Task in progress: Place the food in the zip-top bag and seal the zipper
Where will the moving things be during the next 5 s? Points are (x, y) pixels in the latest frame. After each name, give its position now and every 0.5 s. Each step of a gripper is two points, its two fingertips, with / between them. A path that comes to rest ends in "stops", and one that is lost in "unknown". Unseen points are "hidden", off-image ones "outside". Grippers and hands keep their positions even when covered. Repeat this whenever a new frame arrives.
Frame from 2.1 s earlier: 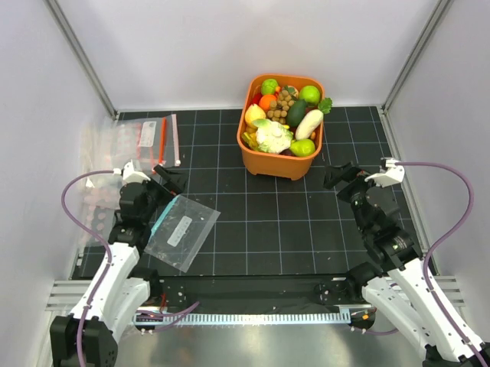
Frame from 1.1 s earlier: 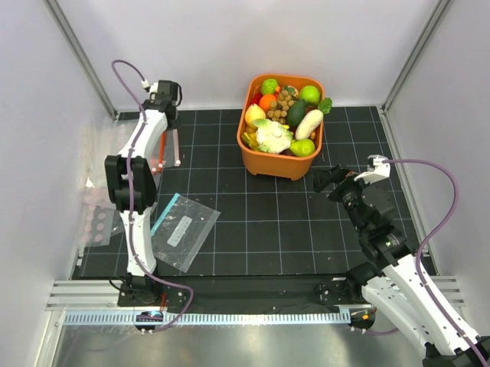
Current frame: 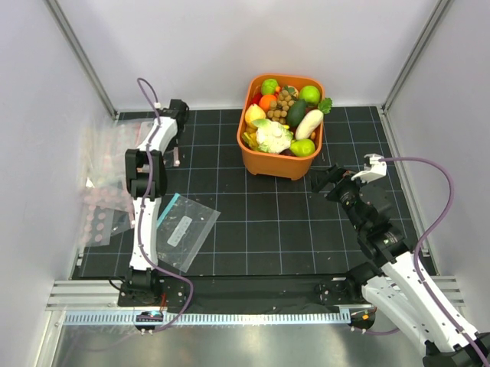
clear zip-top bag with orange zipper: (132, 145) (137, 147) (162, 163) (196, 181) (213, 183) (230, 186) (237, 190) (239, 194) (239, 196) (238, 193) (232, 182)
robot's left gripper: (157, 152)/(160, 152) (160, 154)/(160, 154) (195, 171)/(195, 171) (220, 194)/(220, 194) (244, 200)/(244, 200) (251, 203)/(251, 203) (258, 207)/(258, 207) (245, 197)/(257, 201) (239, 195)/(253, 198) (245, 195)/(245, 195) (229, 179)/(229, 179)
robot's right gripper: (310, 170)/(333, 175) (309, 169)/(331, 175) (293, 175)/(313, 178) (256, 202)/(268, 198) (255, 193)/(266, 188) (257, 193)/(268, 189) (261, 193)/(265, 191) (260, 195)/(260, 195) (256, 199)/(256, 199) (257, 197)/(257, 197) (256, 194)/(267, 191)

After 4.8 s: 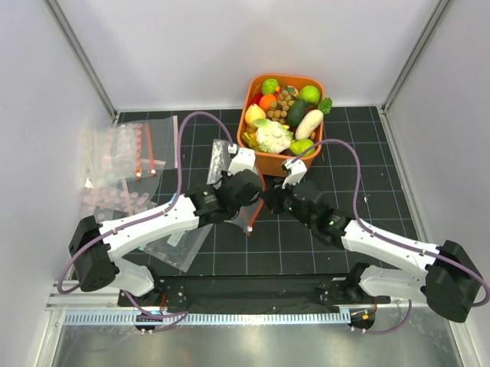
clear zip-top bag with orange zipper: (236, 187) (227, 173) (229, 174) (235, 174) (237, 177) (221, 177) (193, 175) (205, 180) stops
robot's left gripper: (238, 188)/(238, 188) (230, 172)/(230, 172) (217, 180)/(217, 180) (201, 175)/(208, 176) (202, 176)/(208, 177) (196, 174)/(196, 174) (193, 173)/(193, 173) (198, 175)/(198, 175) (202, 177)/(202, 177) stops
robot's right gripper: (261, 194)/(263, 193) (254, 192)/(274, 186) (256, 176)/(256, 176) (267, 175)/(267, 175) (269, 173)/(269, 173) (254, 181)/(269, 181) (254, 177)/(272, 175) (261, 161)/(281, 159) (261, 138)/(287, 139) (261, 130)/(286, 134) (265, 131)/(289, 136)

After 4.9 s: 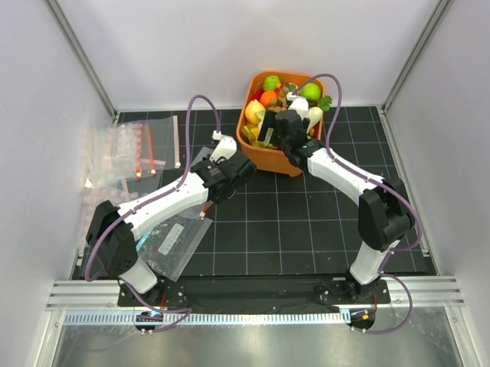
white cauliflower with green leaves: (273, 133) (273, 133) (273, 132) hidden (279, 132) (280, 136) (263, 164) (247, 183) (240, 186) (243, 184) (241, 181)
robot's left gripper: (203, 178)/(203, 178) (204, 178)/(204, 178) (204, 177)/(204, 177) (202, 177)/(202, 177) (201, 177)/(201, 177) (204, 179)/(204, 179) (213, 182)/(213, 182) (215, 182)/(215, 182) (217, 183)/(217, 183) (224, 182)/(224, 182) (226, 181)/(226, 181)
robot's right gripper: (264, 131)/(289, 136) (265, 133)/(291, 136) (261, 127)/(288, 128) (257, 126)/(283, 128) (271, 127)/(282, 129) (282, 128)/(295, 130) (261, 162)/(269, 162) (247, 174)/(251, 171) (240, 178)/(244, 177) (242, 177)/(248, 177) (242, 174)/(249, 174)

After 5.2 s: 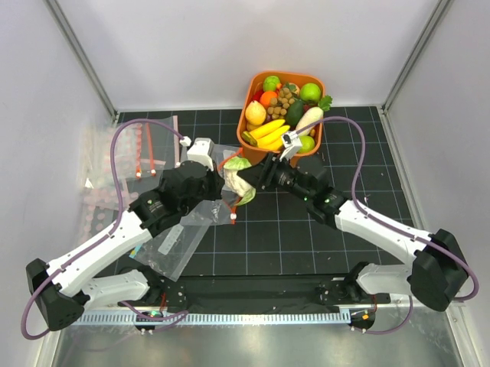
clear zip-top bag with orange zipper: (207, 186) (203, 197) (204, 207) (197, 216) (198, 218) (209, 219) (211, 214) (215, 207) (218, 204) (223, 201) (236, 200)
white cauliflower with green leaves: (239, 180) (234, 190) (232, 193) (225, 199) (221, 207) (219, 220) (221, 216) (221, 210) (223, 206) (228, 204) (243, 205)
robot's left gripper: (224, 180)/(224, 180) (226, 182)/(226, 182) (227, 184)/(227, 184) (224, 184)/(224, 184) (225, 185)/(225, 185) (238, 191)/(238, 191) (230, 183)/(230, 183) (224, 182)/(224, 182) (217, 181)/(217, 181) (203, 179)/(203, 179) (201, 179)/(201, 179)
robot's right gripper: (239, 173)/(247, 172) (231, 184)/(241, 181) (226, 194)/(236, 186) (216, 208)/(223, 197) (218, 214)/(224, 202) (220, 230)/(223, 212) (223, 227)/(229, 203) (214, 220)/(226, 193) (217, 212)/(230, 189) (230, 187)/(245, 179) (237, 188)/(238, 187)

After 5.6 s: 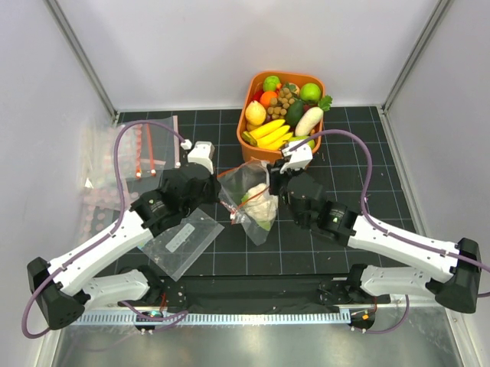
clear zip-top bag with orange zipper: (250, 199) (238, 195) (226, 192) (223, 190) (222, 190) (220, 188) (220, 187) (221, 186) (224, 187) (223, 191) (220, 192)
white cauliflower with green leaves: (260, 205) (239, 200) (220, 196) (219, 195) (217, 195) (217, 194) (216, 197) (216, 197) (217, 197) (217, 196) (213, 197)
yellow pear: (256, 112) (256, 112) (256, 112) (256, 112) (256, 112) (256, 112) (256, 110) (262, 117) (269, 122) (235, 155) (229, 175)
robot's left gripper: (219, 184)/(219, 184) (201, 169)/(201, 169) (213, 177)/(213, 177) (206, 172)/(206, 172) (207, 174)/(207, 174) (203, 173)/(203, 173) (201, 170)/(201, 170) (201, 169)/(201, 169) (208, 168)/(208, 168) (213, 171)/(213, 171) (207, 170)/(207, 170)
robot's right gripper: (269, 165)/(269, 165) (240, 164)/(240, 164) (246, 165)/(265, 161) (257, 151)/(278, 147) (245, 124)/(270, 124) (245, 112)/(269, 112) (251, 110)/(266, 113) (260, 111)/(276, 113) (266, 124)/(281, 125) (234, 158)/(248, 152) (225, 172)/(245, 162)

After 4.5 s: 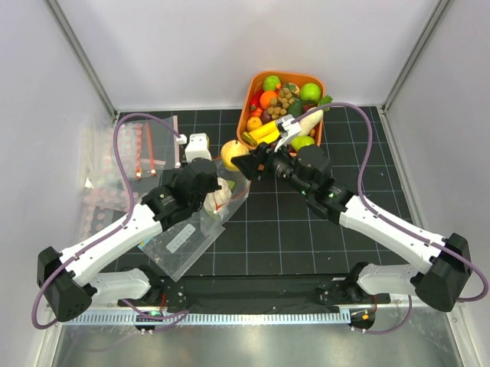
clear zip-top bag with orange zipper: (223, 191) (220, 192) (215, 193) (211, 194) (212, 194) (212, 194) (213, 194) (215, 196) (219, 198) (218, 197) (214, 196)
white cauliflower with green leaves: (217, 196) (213, 198) (206, 201) (203, 203) stops
yellow pear: (234, 155) (229, 176) (224, 198) (220, 199) (220, 200) (220, 201) stops
dark green avocado: (295, 112) (295, 112) (295, 112) (295, 112) (294, 112) (294, 113) (292, 115) (278, 125) (250, 145) (232, 160) (225, 171)
robot's left gripper: (213, 171)/(213, 171) (207, 170)/(207, 170) (197, 170)/(197, 170) (195, 170)/(195, 170) (196, 170)/(196, 170) (198, 171)/(198, 171) (200, 171)/(200, 171) (203, 172)/(203, 172) (207, 174)/(207, 174) (207, 173)/(207, 173) (198, 170)/(198, 170)
robot's right gripper: (234, 158)/(248, 152) (225, 172)/(245, 162) (245, 155)/(267, 149) (252, 142)/(267, 139) (279, 113)/(296, 114) (285, 106)/(305, 109) (291, 109)/(301, 112) (290, 114)/(299, 117) (255, 138)/(262, 137) (235, 156)/(240, 149) (219, 178)/(223, 169)

